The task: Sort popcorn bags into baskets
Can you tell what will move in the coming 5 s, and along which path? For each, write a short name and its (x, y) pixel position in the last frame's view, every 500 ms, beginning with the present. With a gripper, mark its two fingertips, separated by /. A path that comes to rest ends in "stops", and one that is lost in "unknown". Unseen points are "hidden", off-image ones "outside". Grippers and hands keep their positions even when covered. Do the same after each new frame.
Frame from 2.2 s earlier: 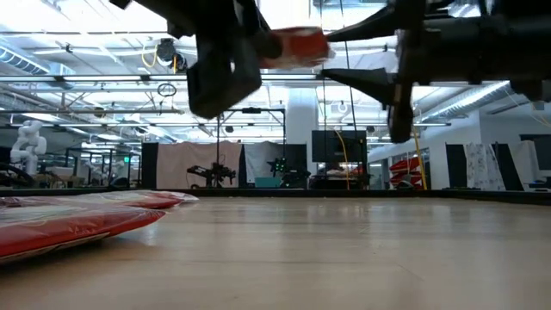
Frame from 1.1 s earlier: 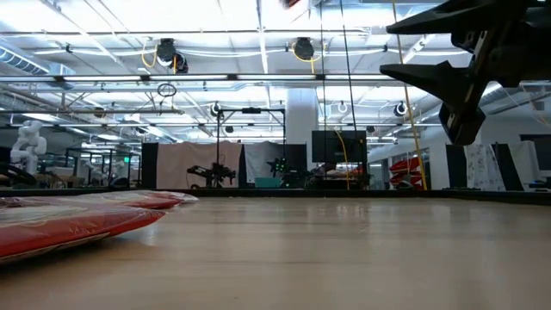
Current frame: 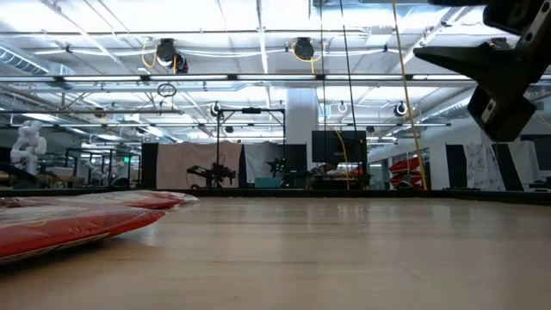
robot's left gripper: outside outside outside outside outside outside outside outside outside (189, 0)/outside (205, 7)/(207, 1)
robot's right gripper: (430, 10)/(418, 57) (433, 13)/(420, 61) (434, 27)/(421, 72) (434, 27)/(421, 72) (434, 28)/(421, 73) (434, 31)/(421, 76) (433, 22)/(420, 69) outside (357, 14)/(353, 41) outside outside

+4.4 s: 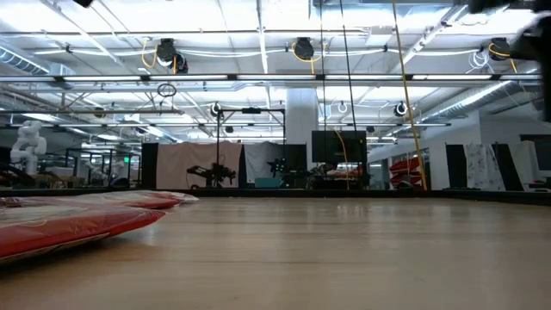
red popcorn bag: hidden hidden hidden hidden hidden (537, 168) (491, 104) (448, 67) (416, 31) (378, 15) (378, 9)
robot's left gripper: outside (204, 7)/(205, 1) (208, 7)/(210, 1) (213, 12)/(215, 7) (213, 12)/(215, 6) (216, 13)/(218, 8) outside outside (267, 16)/outside (297, 32)/outside outside
robot's right gripper: outside/(548, 118) outside outside outside outside (526, 166)/(526, 166) (395, 2)/(395, 2) outside outside outside outside

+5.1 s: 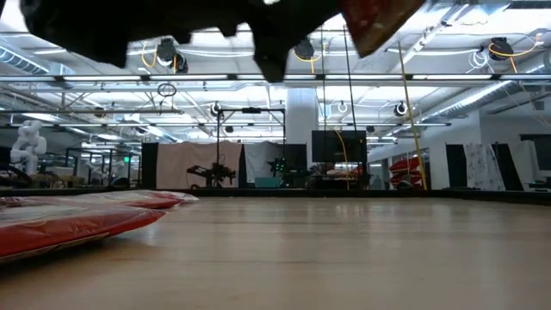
red popcorn bag: (381, 9) (414, 14) (377, 30) (278, 59) (257, 74) (251, 77) (258, 64) (298, 40) (313, 13) (327, 10) (319, 9)
robot's left gripper: outside outside (375, 11)/(375, 7) (265, 68)/(265, 66) (249, 91)/(249, 91) (245, 93)/(245, 92) (246, 85)/(247, 77) outside outside outside outside
robot's right gripper: outside outside outside outside/(362, 1) outside/(295, 7) (279, 40)/(283, 47) (290, 26)/(290, 27) outside outside outside outside

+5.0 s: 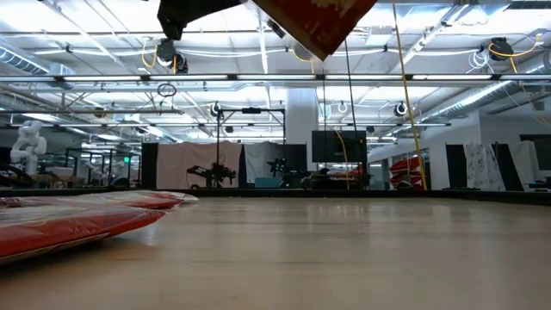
red popcorn bag: (319, 9) (314, 6) hidden (288, 5) (313, 23) (289, 71) (282, 97) (275, 124) (270, 145) (302, 122) (320, 36)
robot's left gripper: outside outside outside outside (257, 25)/(256, 23) (229, 86)/(227, 85) (225, 124)/(223, 123) (224, 138)/(222, 138) (227, 137)/(226, 137) (237, 110)/(245, 95) (213, 57)/(217, 29)
robot's right gripper: outside outside outside outside outside outside/(349, 10) (321, 64)/(326, 79) (292, 95)/(295, 107) (295, 142)/(296, 142) (329, 136)/(329, 136) (339, 16)/(339, 18)

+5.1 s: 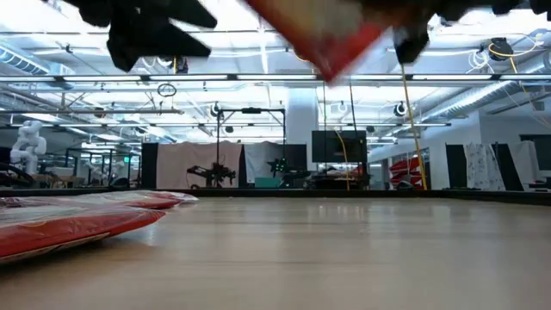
robot's left gripper: (212, 52)/(216, 25) outside outside outside outside outside outside outside outside outside outside
robot's right gripper: outside outside outside outside outside outside/(325, 8) (348, 45)/(338, 61) (361, 43)/(348, 60) (362, 44)/(349, 60) (363, 48)/(350, 63) (376, 36)/(359, 56)

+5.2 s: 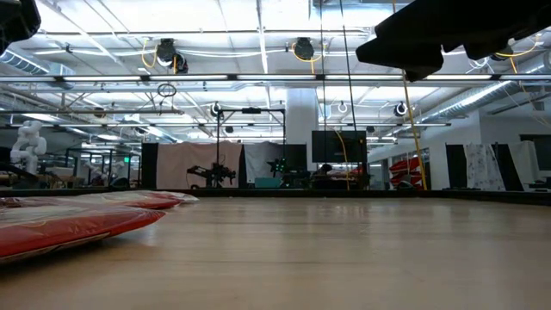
robot's right gripper: (376, 34)/(359, 55) (374, 27)/(358, 51) (375, 26)/(359, 50) (389, 15)/(369, 42) (384, 20)/(366, 44) (397, 36)/(378, 62) (389, 56)/(373, 77) (439, 113)/(416, 127) (436, 91)/(413, 107) (383, 49)/(370, 68) (282, 64)/(282, 83)

